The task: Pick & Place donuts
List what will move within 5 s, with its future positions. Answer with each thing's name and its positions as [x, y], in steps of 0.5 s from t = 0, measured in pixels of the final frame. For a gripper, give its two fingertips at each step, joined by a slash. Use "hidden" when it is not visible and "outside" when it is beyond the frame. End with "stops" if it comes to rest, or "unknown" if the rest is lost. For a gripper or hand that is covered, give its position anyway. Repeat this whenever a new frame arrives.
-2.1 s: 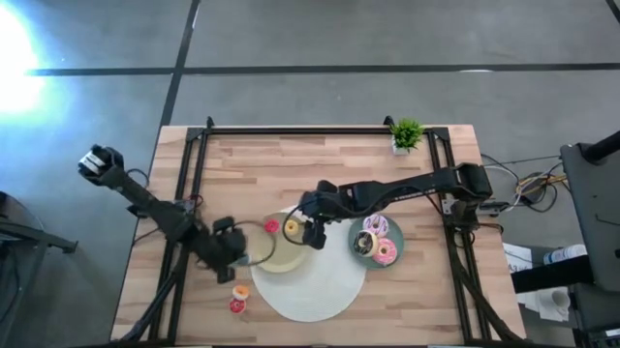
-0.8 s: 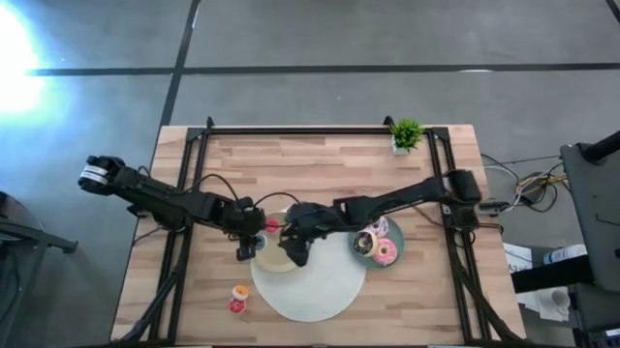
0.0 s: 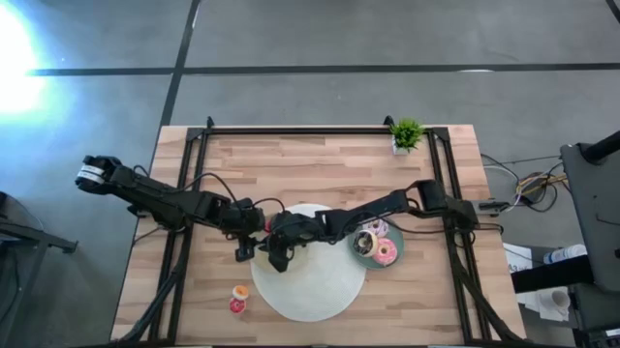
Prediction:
small white and orange donut: [240, 292] [240, 292] [241, 292] [242, 292] [241, 287] [240, 280] [263, 245] [263, 239] [270, 237] [276, 236] [281, 234]
robot's left gripper: [261, 231]/[262, 242] [252, 244]/[251, 255] [233, 284]/[226, 296] [240, 292]/[234, 303] [242, 293]/[237, 301] [238, 286]/[238, 286] [260, 247]/[260, 248] [261, 239]/[261, 239] [266, 239]/[266, 239] [273, 239]/[273, 239] [275, 235]/[275, 235]
robot's right gripper: [259, 247]/[260, 242] [276, 245]/[277, 240] [291, 243]/[292, 237] [291, 242]/[292, 236] [291, 241]/[292, 236] [292, 241]/[293, 236] [288, 245]/[289, 236] [279, 239]/[280, 226] [275, 241]/[276, 227] stops

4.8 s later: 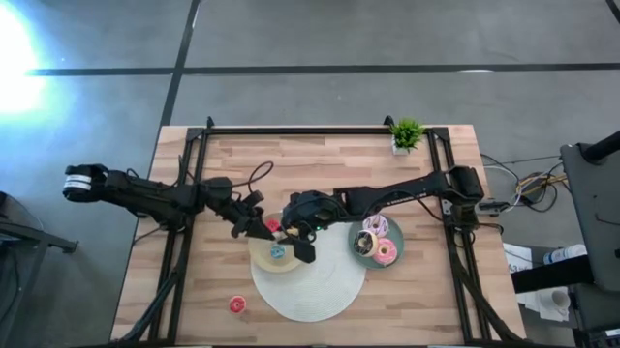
small blue donut: [277, 251] [277, 251] [277, 251] [277, 251] hidden hidden hidden [275, 250] [264, 246] stops
small white and orange donut: [279, 235] [283, 232] hidden hidden hidden hidden hidden hidden [296, 240] [296, 240] hidden
robot's left gripper: [274, 236]/[274, 236] [278, 232]/[277, 232] [276, 226]/[277, 230] [260, 231]/[261, 237] [255, 234]/[256, 242] [249, 240]/[249, 248] [243, 230]/[246, 237] [243, 227]/[246, 235] [245, 228]/[248, 235] [239, 238]/[240, 247] [229, 270]/[229, 279]
robot's right gripper: [278, 242]/[278, 231] [280, 235]/[280, 234] [291, 239]/[291, 238] [293, 248]/[294, 246] [296, 238]/[300, 232] [284, 251]/[284, 242] [276, 259]/[276, 255] [283, 259]/[284, 255] [268, 245]/[270, 242] [272, 241]/[274, 238] [294, 244]/[296, 232]

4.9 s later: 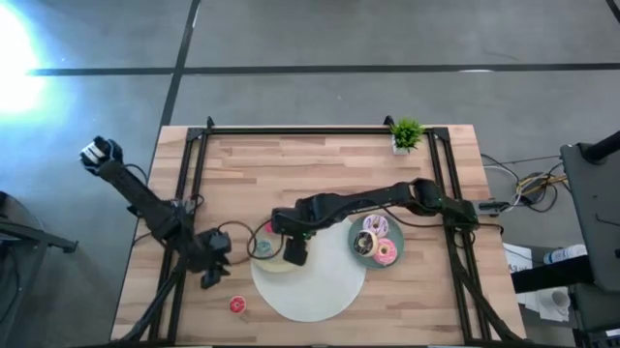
small red sprinkled donut: [237, 304] [237, 304] [237, 304] [241, 300] [258, 277] [276, 254] [281, 252] [280, 249] stops
robot's left gripper: [229, 265]/[230, 273] [236, 284]/[237, 294] [235, 293]/[236, 303] [236, 297]/[238, 306] [248, 297]/[248, 297] [282, 247]/[282, 247] [279, 245]/[282, 252] [276, 250]/[278, 260] [252, 242]/[255, 247] [267, 226]/[262, 233] [262, 209]/[257, 215]
robot's right gripper: [290, 244]/[292, 234] [313, 244]/[316, 228] [330, 243]/[335, 228] [328, 243]/[333, 229] [328, 241]/[333, 227] [332, 226]/[338, 213] [335, 230]/[341, 218] [335, 233]/[341, 220] [373, 221]/[379, 213] [375, 208]/[378, 198] [376, 212]/[379, 203]

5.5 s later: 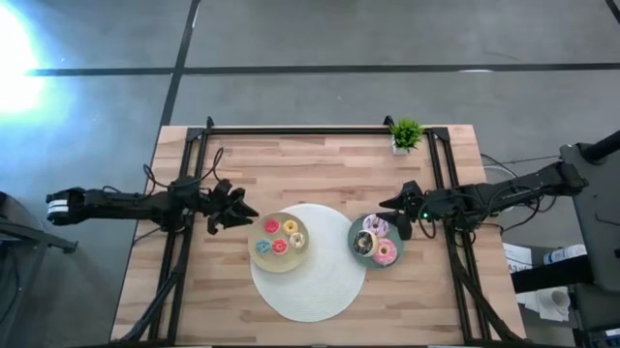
robot's left gripper: [257, 214]/[253, 219] [257, 214]/[253, 219] [251, 209]/[247, 216] [247, 206]/[245, 216] stops
robot's right gripper: [376, 214]/[379, 205] [376, 214]/[379, 205] [376, 214]/[379, 205] [376, 214]/[379, 205] [376, 214]/[379, 205] [376, 214]/[379, 205] [376, 214]/[379, 205] [383, 206]/[383, 193] [394, 220]/[390, 206] stops

